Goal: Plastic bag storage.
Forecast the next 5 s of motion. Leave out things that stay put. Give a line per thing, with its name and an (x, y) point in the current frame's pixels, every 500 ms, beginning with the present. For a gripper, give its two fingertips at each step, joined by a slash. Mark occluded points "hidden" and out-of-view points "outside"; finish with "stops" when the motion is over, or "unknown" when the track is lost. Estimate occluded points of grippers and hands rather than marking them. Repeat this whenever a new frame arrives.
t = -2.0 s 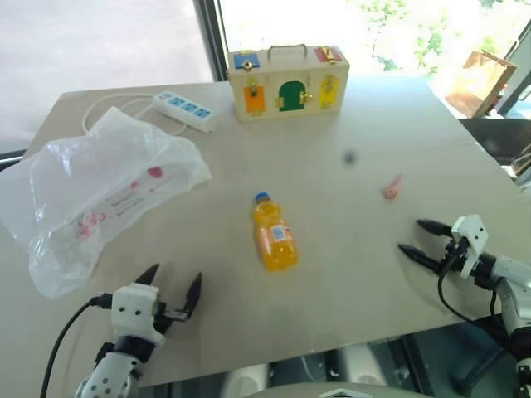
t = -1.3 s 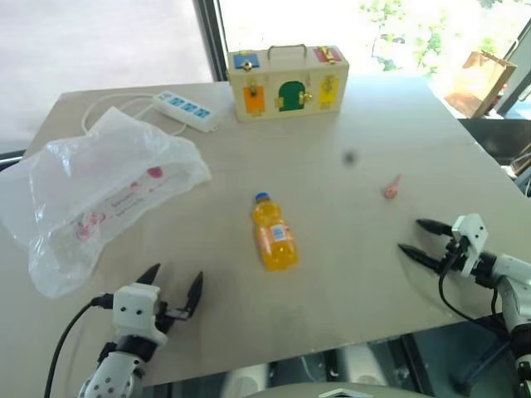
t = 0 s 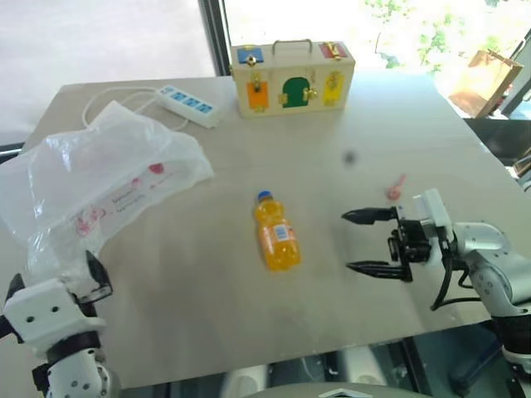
white plastic bag: (93, 186) (95, 183) (100, 177) (101, 175) (101, 178) (110, 178) (135, 171) (157, 167) (164, 169) (149, 167) (153, 164)
orange soda bottle: (276, 233) (276, 233) (275, 233) (274, 234) (257, 238) (240, 242) (241, 240) (252, 234) (282, 215) (280, 207) (275, 190)
left gripper: (18, 274)/(86, 250) (22, 270)/(74, 249) (77, 252)/(92, 245) (93, 245)/(100, 242) (94, 251)/(101, 248) (125, 252)/(131, 249) (171, 238)/(176, 235) (210, 224)/(215, 222) (228, 218)/(233, 217) (190, 227)/(194, 225) (205, 215)/(209, 214)
right gripper: (345, 265)/(341, 216) (331, 259)/(333, 214) (299, 243)/(313, 205) (284, 227)/(309, 204) (272, 233)/(299, 215) (271, 224)/(297, 203) (274, 220)/(300, 200) (271, 225)/(296, 204) (278, 220)/(302, 201) (279, 226)/(290, 201) (275, 210)/(287, 185)

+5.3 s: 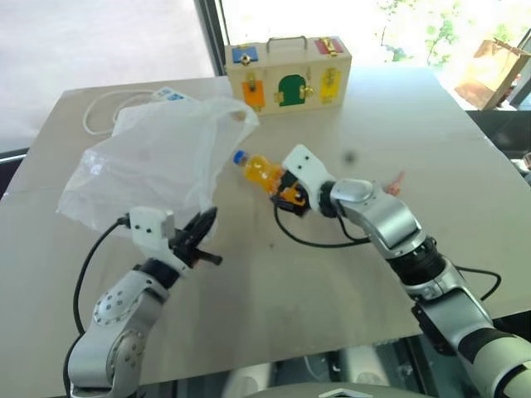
white plastic bag: (156, 163) (181, 184) (183, 184) (180, 176) (182, 173) (182, 174) (182, 174) (183, 175) (179, 177) (173, 177) (171, 177)
orange soda bottle: (273, 179) (214, 167) (201, 152) (213, 145) (214, 145) (212, 146) (210, 146) (210, 146) (205, 149) (199, 151) (200, 152)
pink lollipop: (395, 186) (391, 185) (390, 185) (393, 185) (395, 186) (394, 187) (334, 176) (250, 175) (210, 178) stops
left gripper: (213, 208)/(217, 207) (248, 242)/(251, 242) (231, 237)/(234, 237) (207, 214)/(211, 213) (208, 206)/(212, 205) (210, 210)/(214, 209) (213, 209)/(216, 208) (219, 213)/(223, 212) (213, 213)/(217, 213) (204, 211)/(209, 211) (199, 211)/(203, 211)
right gripper: (273, 200)/(285, 176) (226, 187)/(237, 160) (216, 185)/(232, 155) (303, 178)/(325, 149) (369, 180)/(392, 159) (377, 193)/(397, 178) (323, 186)/(335, 175) (246, 176)/(254, 166) (243, 177)/(258, 158) (270, 166)/(287, 145) (269, 156)/(276, 148)

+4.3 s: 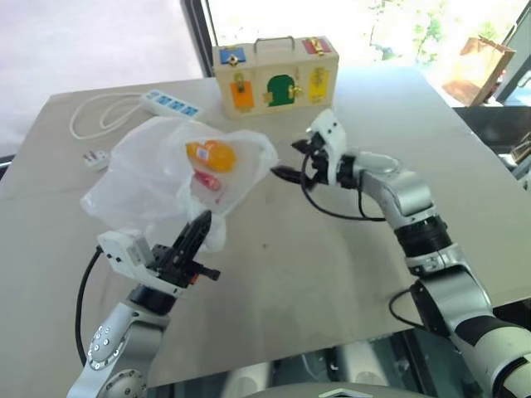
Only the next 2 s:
white plastic bag: (173, 177) (172, 177) (184, 168) (249, 121) (292, 93)
orange soda bottle: (198, 151) (199, 152) (206, 156) (248, 167) (309, 154)
pink lollipop: (205, 179) (206, 180) (214, 180) (265, 174) (346, 155)
left gripper: (207, 211)/(211, 211) (201, 211)/(205, 211) (191, 184)/(195, 185) (171, 74)/(175, 76) (162, 59)/(184, 61)
right gripper: (270, 170)/(291, 144) (270, 160)/(281, 147) (283, 131)/(286, 128) (354, 38)/(358, 35) (407, 0)/(431, 0)

